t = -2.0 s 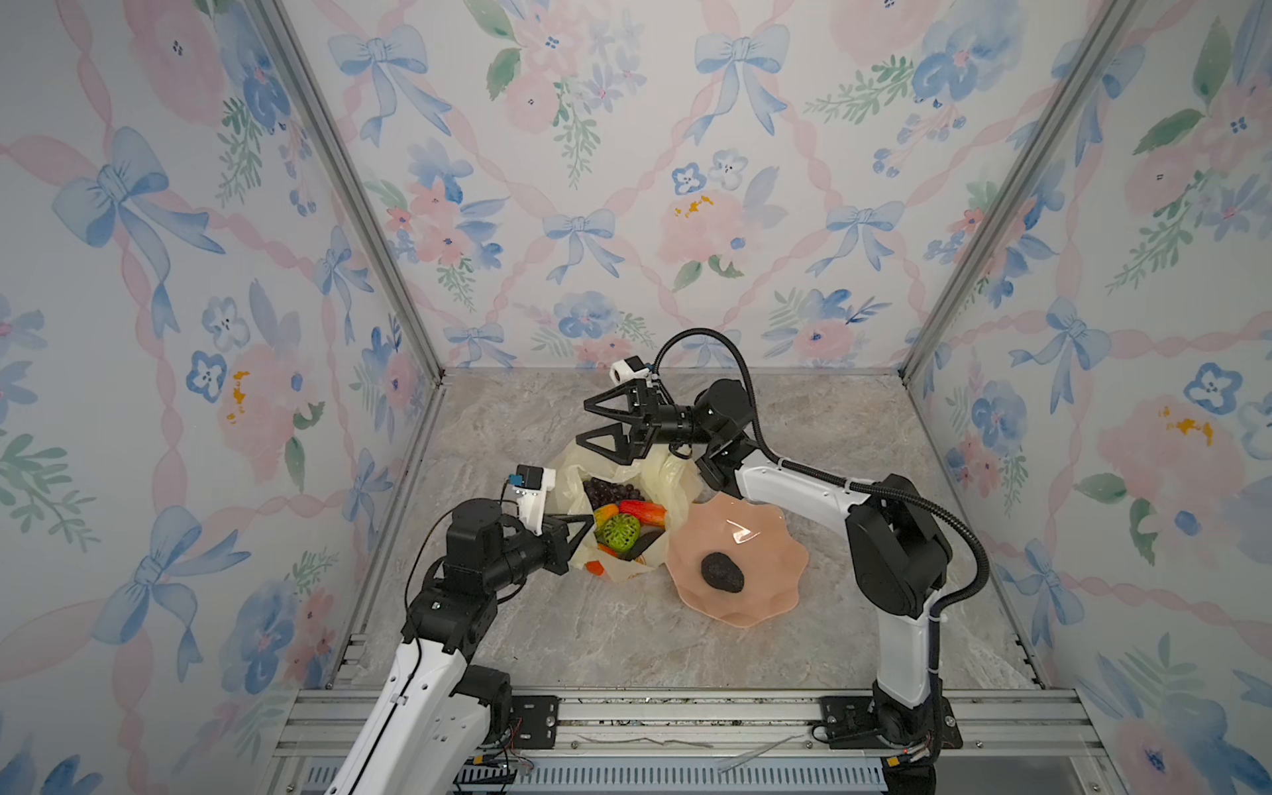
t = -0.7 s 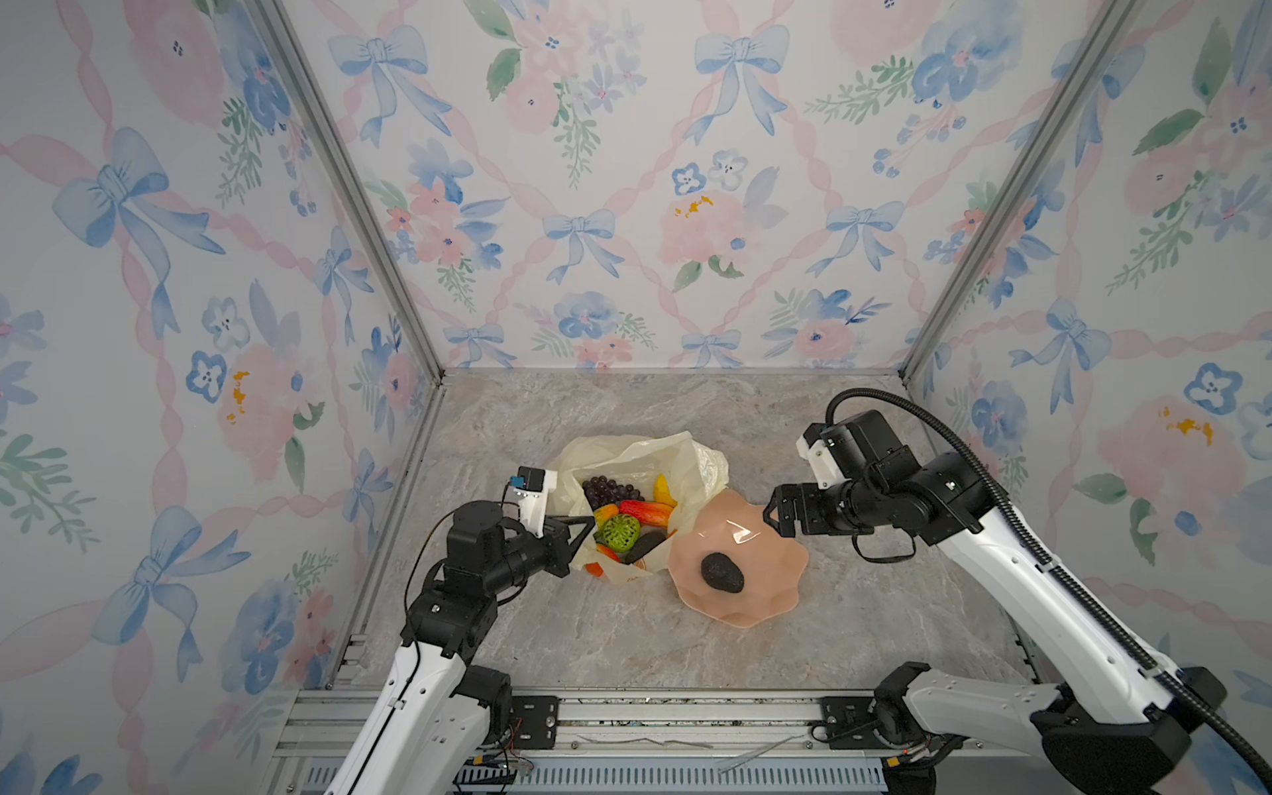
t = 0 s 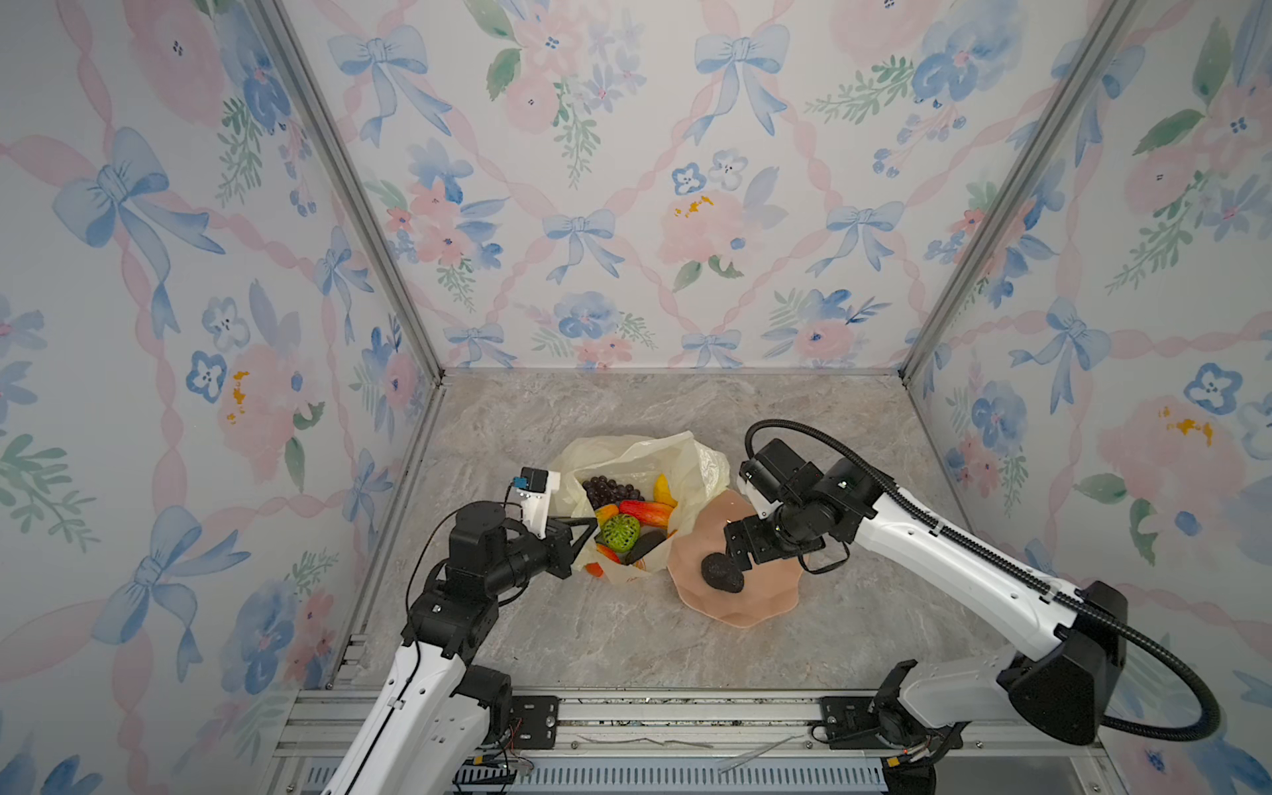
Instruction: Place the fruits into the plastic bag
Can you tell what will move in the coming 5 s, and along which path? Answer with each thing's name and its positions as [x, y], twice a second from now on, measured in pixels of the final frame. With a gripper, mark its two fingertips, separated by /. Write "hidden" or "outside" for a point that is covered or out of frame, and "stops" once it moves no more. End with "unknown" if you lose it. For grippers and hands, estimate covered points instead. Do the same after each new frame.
robot's right gripper: [729, 557]/[779, 543] [706, 569]/[754, 552] [700, 578]/[747, 560] [700, 589]/[747, 570] [702, 588]/[746, 572] [703, 588]/[743, 574] [708, 587]/[741, 576] [712, 584]/[741, 575] [725, 579]/[750, 573] [718, 579]/[750, 571] [719, 573]/[741, 568]

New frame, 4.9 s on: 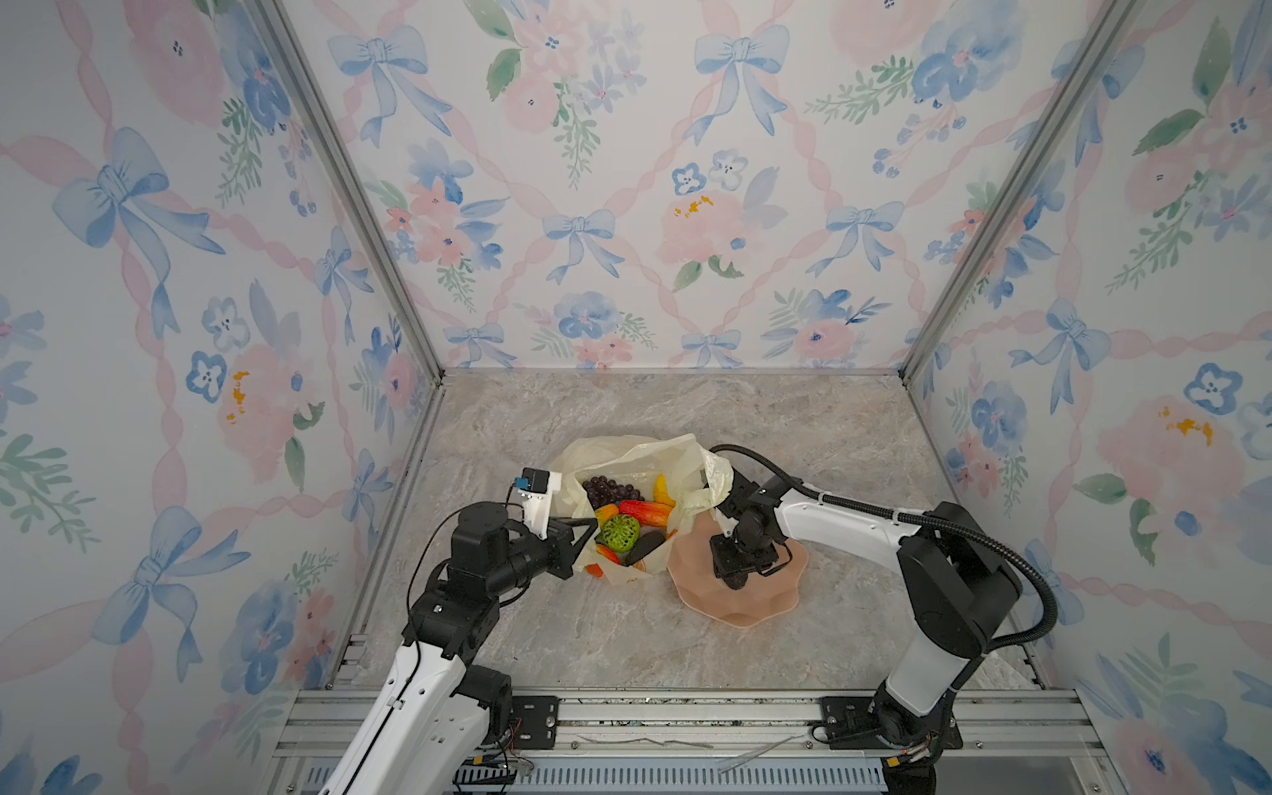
dark avocado: [731, 568] [759, 531] [744, 495] [729, 460] [682, 457] [632, 487] [630, 511] stops
robot's right gripper: [719, 574]/[741, 568] [744, 538]/[767, 536] [799, 447]/[822, 448] [753, 432]/[766, 430] [661, 465]/[676, 458] [614, 498]/[636, 487] [616, 520]/[639, 508] [622, 524]/[643, 512] stops

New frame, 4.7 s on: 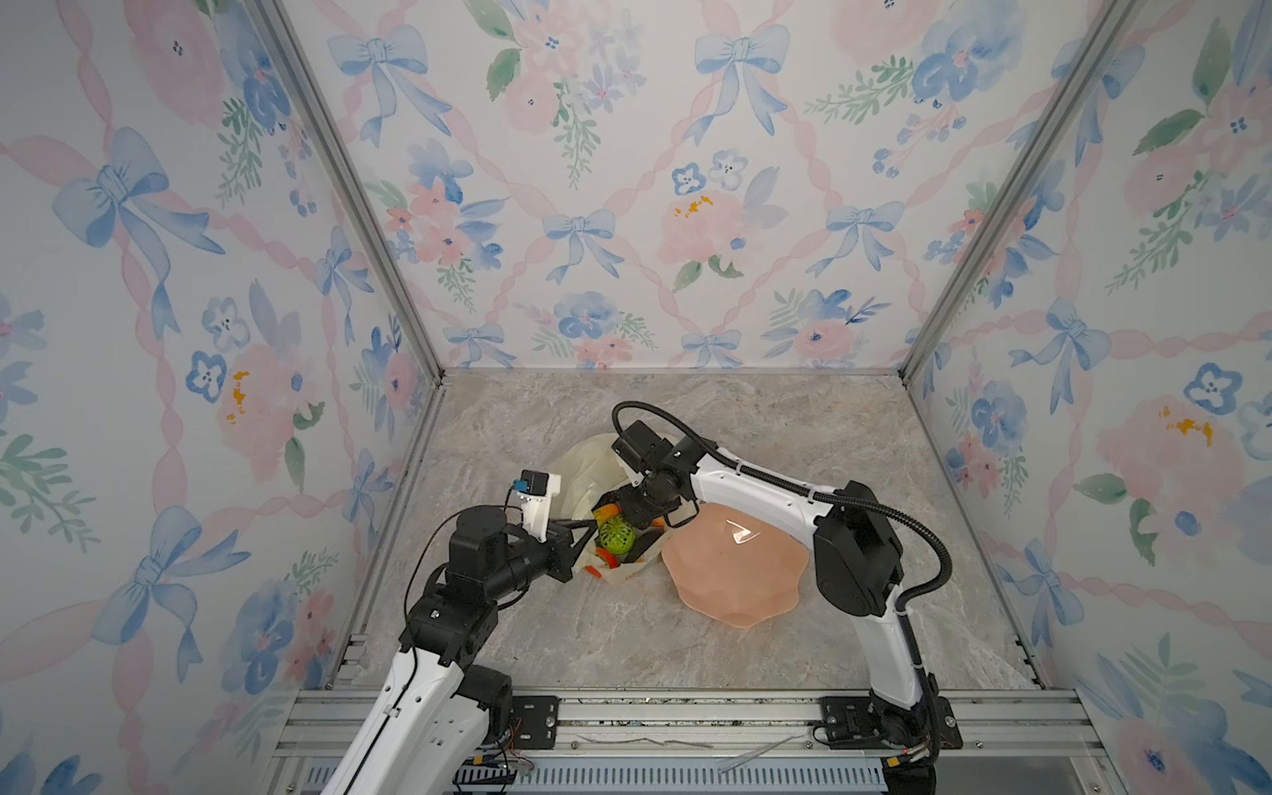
robot's right gripper: [626, 514]/[647, 506] [620, 516]/[652, 504] [614, 518]/[657, 503] [610, 515]/[655, 498] [597, 509]/[639, 493] [611, 475]/[633, 464] [703, 463]/[754, 453] [697, 496]/[751, 481] [672, 494]/[725, 477] [678, 489]/[713, 477] [696, 481]/[698, 480]

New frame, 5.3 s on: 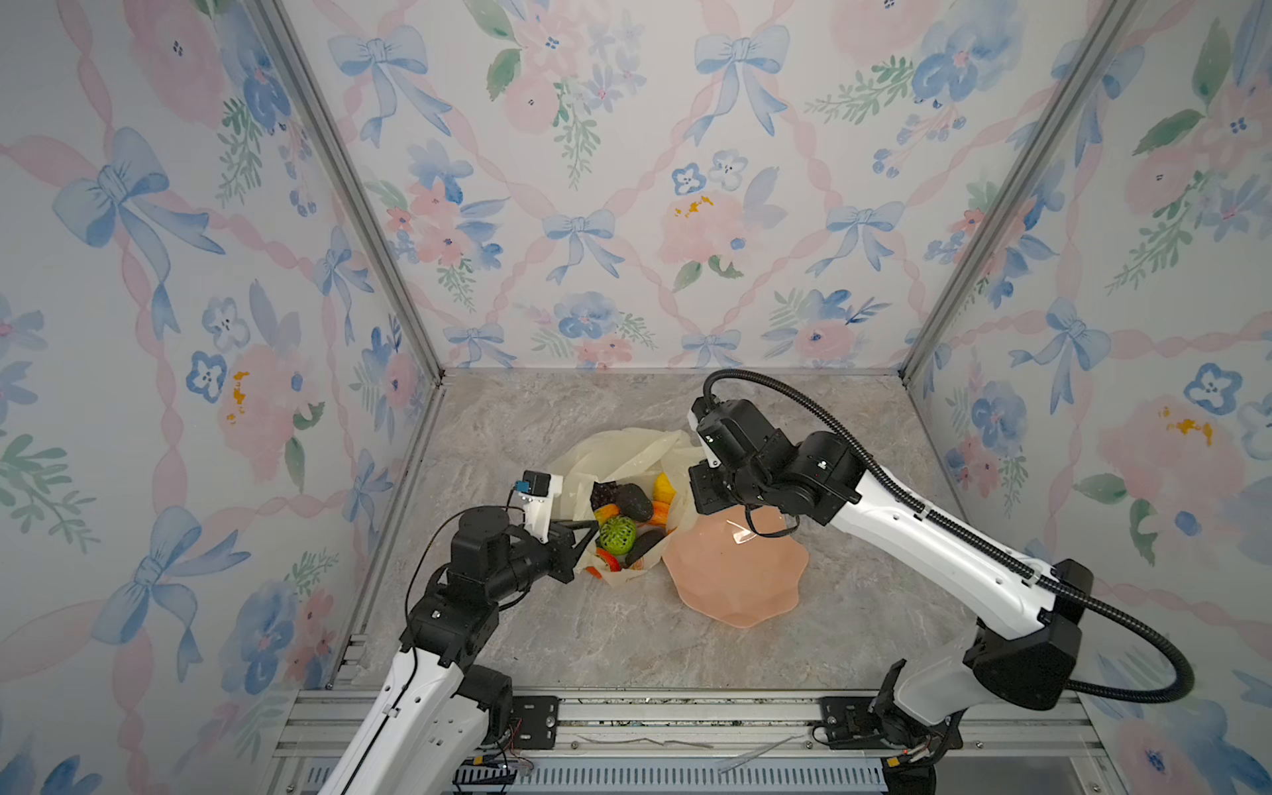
dark avocado: [632, 501] [626, 487] hidden hidden hidden hidden hidden hidden [668, 503] stops
pale yellow plastic bag: [632, 501] [626, 477] [626, 450] [647, 416] [652, 448] [654, 475] [654, 479] [654, 483] [654, 509] stops
bumpy green fruit: [616, 535] [622, 519] hidden hidden hidden hidden hidden hidden [642, 555] stops
red-orange mango: [648, 515] [644, 503] hidden [628, 419] hidden hidden hidden hidden [664, 533] stops
robot's left gripper: [597, 525]/[598, 526] [579, 445]/[580, 445] [586, 333]/[587, 332] [619, 321]/[621, 321] [631, 345]/[632, 345] [639, 386]/[640, 386] [627, 397]/[659, 391] [610, 401]/[650, 397] [560, 421]/[601, 419] [495, 443]/[549, 442] [472, 476]/[532, 475]
robot's right gripper: [696, 480]/[698, 479] [692, 416]/[693, 415] [670, 346]/[672, 346] [657, 348]/[659, 348] [663, 353]/[665, 352] [655, 367]/[657, 366] [648, 393]/[688, 393] [691, 394]/[734, 392] [742, 408]/[788, 402] [811, 429]/[865, 419] [815, 457]/[872, 440]

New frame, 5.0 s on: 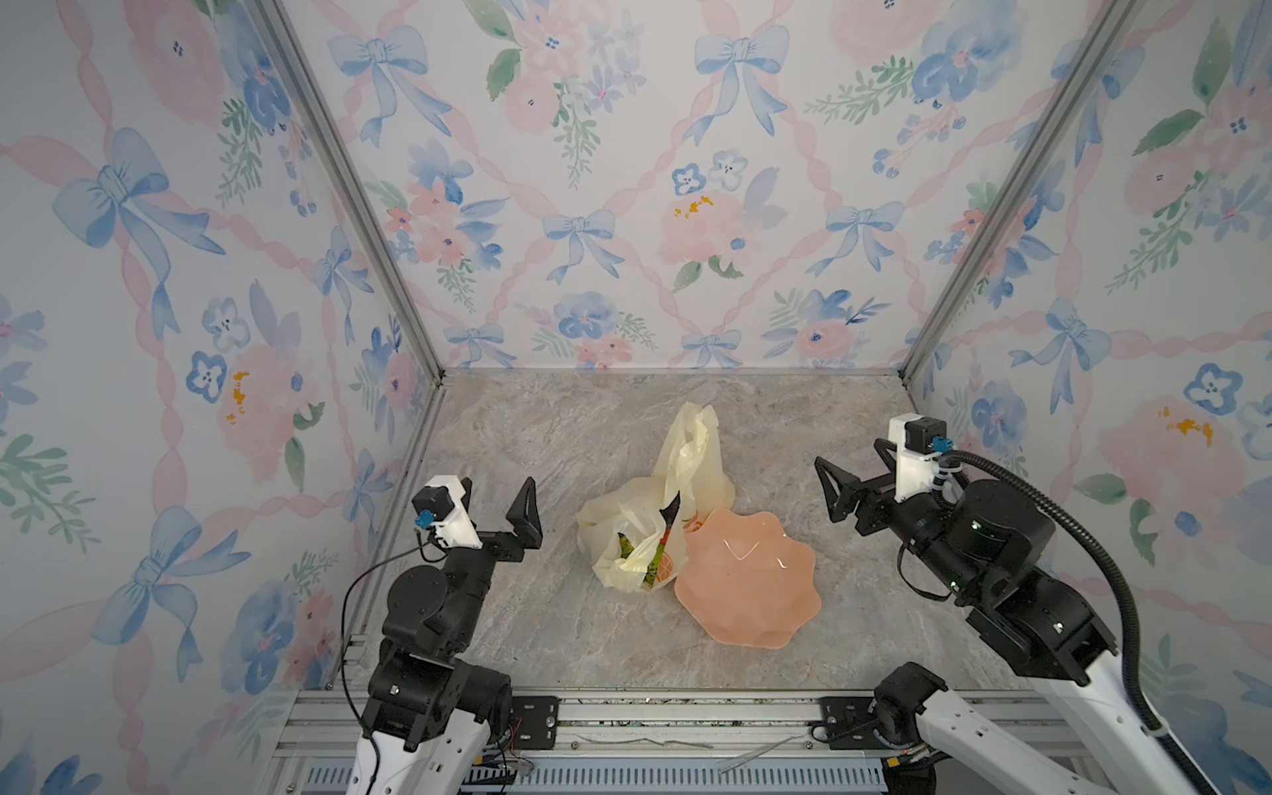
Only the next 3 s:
robot's left gripper: [473, 480]/[532, 480] [455, 502]/[514, 492] [450, 515]/[508, 500] [452, 514]/[509, 498] [459, 515]/[513, 502] [482, 499]/[532, 493] [492, 486]/[540, 484]
robot's right gripper: [815, 459]/[872, 442] [814, 492]/[872, 475] [812, 494]/[866, 487] [812, 481]/[864, 478] stops

